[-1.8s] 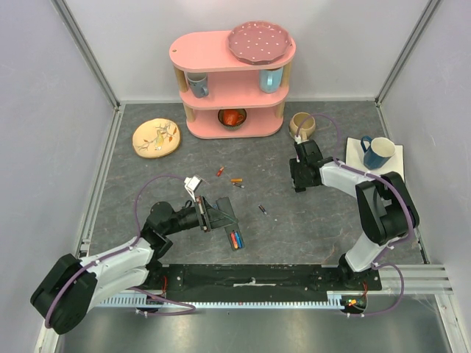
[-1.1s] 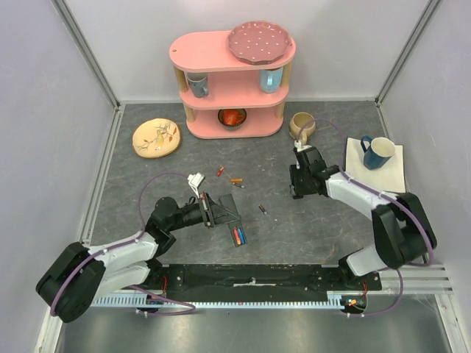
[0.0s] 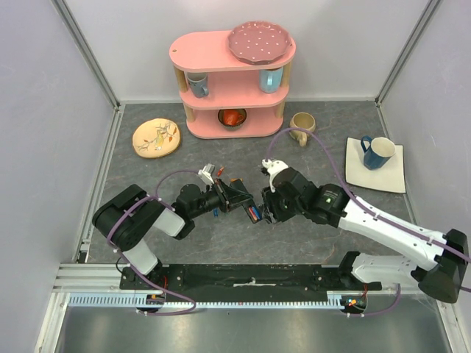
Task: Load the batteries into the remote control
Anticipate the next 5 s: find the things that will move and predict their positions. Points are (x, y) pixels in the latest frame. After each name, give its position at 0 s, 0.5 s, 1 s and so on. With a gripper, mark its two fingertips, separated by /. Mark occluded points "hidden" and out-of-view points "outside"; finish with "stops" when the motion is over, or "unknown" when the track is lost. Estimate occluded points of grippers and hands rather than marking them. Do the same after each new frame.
black battery cover: (267, 213) (258, 215) (256, 216) (255, 216) (255, 216) (255, 216) (255, 216) (255, 217) stops
robot's left gripper: (252, 197)/(252, 196) (253, 198)/(254, 197) (255, 200)/(255, 199) (255, 199)/(256, 199) (255, 199)/(255, 198) (255, 199)/(255, 198) (255, 199)/(255, 198) (254, 199)/(255, 198) (256, 202)/(256, 201) stops
robot's right gripper: (265, 215)/(273, 210) (258, 220)/(266, 215) (256, 218)/(265, 214) (255, 218)/(264, 213) (254, 218)/(263, 214) (254, 219)/(262, 214) (254, 219)/(262, 215) (253, 220)/(262, 216) (254, 222)/(262, 217) stops

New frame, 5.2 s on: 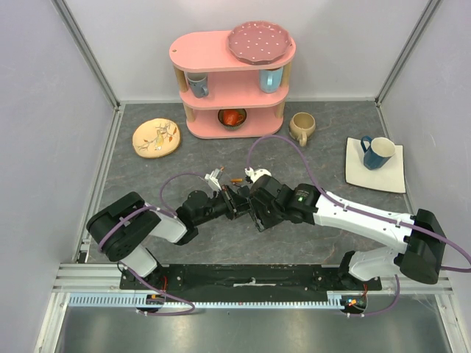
black remote control: (252, 208) (255, 198) (255, 194) (250, 193) (245, 190) (242, 186) (243, 181) (261, 177) (269, 177) (271, 178) (272, 179)
robot's left gripper: (260, 205)/(260, 204) (263, 196)/(263, 196) (259, 192)/(260, 191) (247, 192)/(249, 191) (248, 191)/(249, 190) (249, 189)/(250, 188) (247, 194)/(257, 186) (225, 174)/(239, 158) (210, 200)/(223, 191) (210, 211)/(222, 202) (211, 213)/(223, 204)
robot's right gripper: (258, 223)/(266, 218) (252, 217)/(268, 209) (257, 208)/(274, 198) (255, 205)/(272, 195) (246, 203)/(261, 194) (252, 206)/(257, 203) (258, 204)/(258, 204) (264, 201)/(264, 201) (277, 195)/(277, 195) (269, 190)/(276, 191) (273, 188)/(286, 189)

